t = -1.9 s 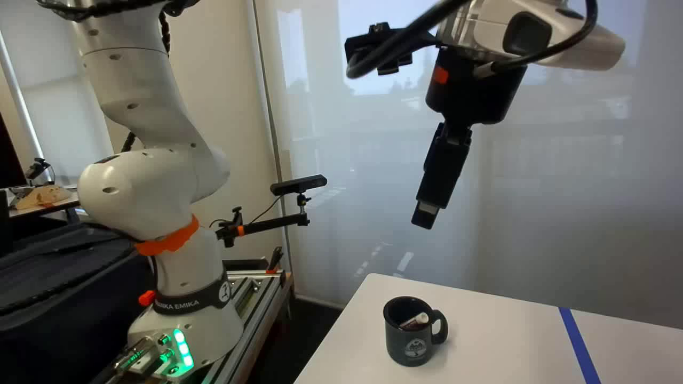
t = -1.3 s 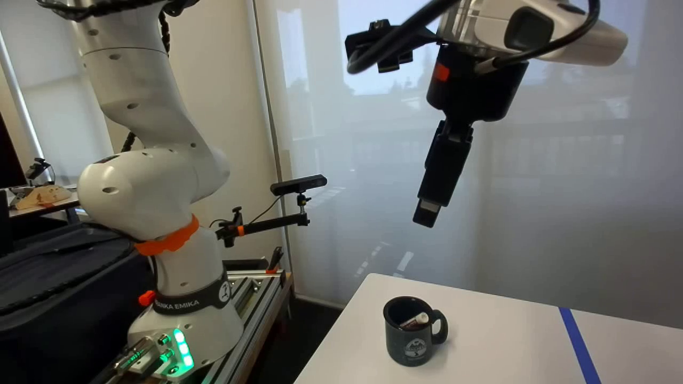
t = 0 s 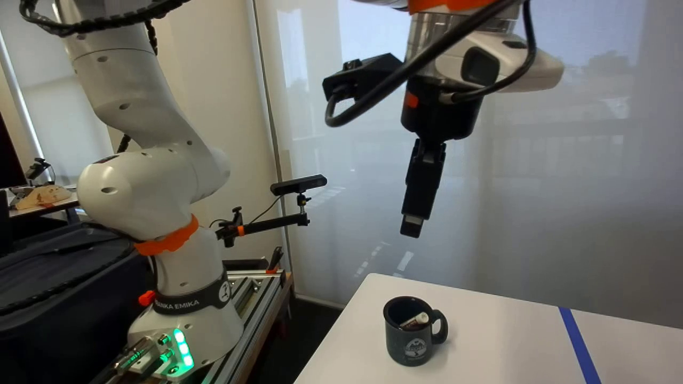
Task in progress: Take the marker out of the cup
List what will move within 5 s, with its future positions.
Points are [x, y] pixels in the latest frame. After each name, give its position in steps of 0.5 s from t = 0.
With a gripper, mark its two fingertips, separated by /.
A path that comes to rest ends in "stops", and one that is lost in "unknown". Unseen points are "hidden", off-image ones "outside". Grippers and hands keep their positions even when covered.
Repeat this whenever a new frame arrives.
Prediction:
gripper: [409, 236]/[416, 198] [388, 238]/[393, 200] [405, 269]/[407, 229] [399, 280]/[401, 240] [405, 279]/[401, 241] [402, 284]/[405, 244] [417, 277]/[427, 238] [413, 303]/[425, 264] [402, 318]/[414, 280] [416, 329]/[428, 289] [403, 342]/[420, 303]

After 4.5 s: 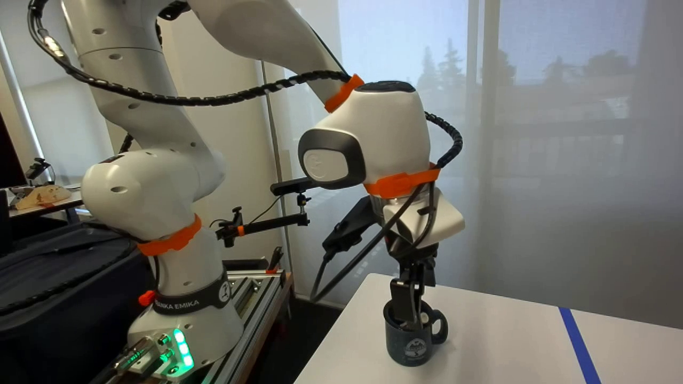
gripper: [416, 327]/[428, 287] [404, 343]/[421, 304] [395, 326]/[411, 291] [398, 320]/[408, 287] [398, 314]/[403, 287] [398, 317]/[401, 288] [392, 323]/[395, 287] [392, 323]/[395, 288] [392, 323]/[395, 288] [397, 319]/[399, 282] [419, 304]/[421, 274]

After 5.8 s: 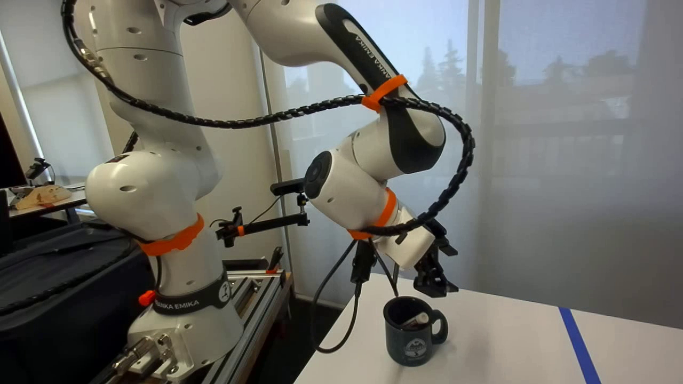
gripper: [453, 289]/[452, 256] [451, 298]/[451, 257] [451, 298]/[451, 257] [449, 301]/[449, 258] [447, 307]/[450, 263] [438, 312]/[444, 268] [415, 312]/[421, 271] [417, 306]/[420, 282] [409, 319]/[413, 289] [408, 317]/[410, 290] [414, 318]/[416, 291]

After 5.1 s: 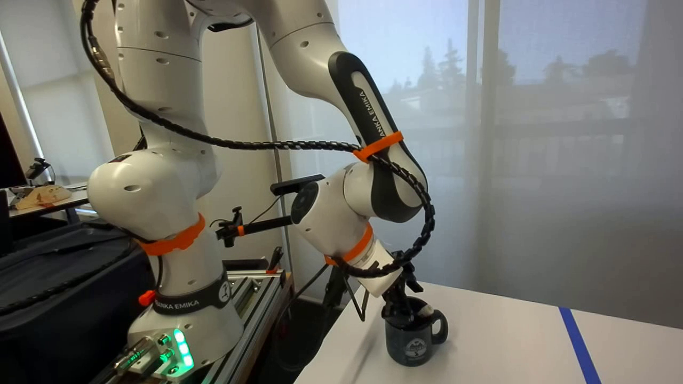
marker with white end: [412, 321] [414, 321] [415, 318] [417, 315] [418, 309] [436, 293] [472, 271] [496, 256] hidden hidden hidden
dark blue mug: [413, 332] [414, 333] [417, 327] [419, 318] [418, 317] [418, 315] [421, 312] stops
gripper: [416, 318]/[418, 291] [425, 317]/[425, 296] [426, 312]/[425, 299] [425, 307]/[424, 298] [424, 302]/[424, 293] [436, 284]/[435, 276] [473, 257]/[471, 249] [521, 260]/[518, 250] [541, 323]/[539, 311] outside/[548, 373] outside

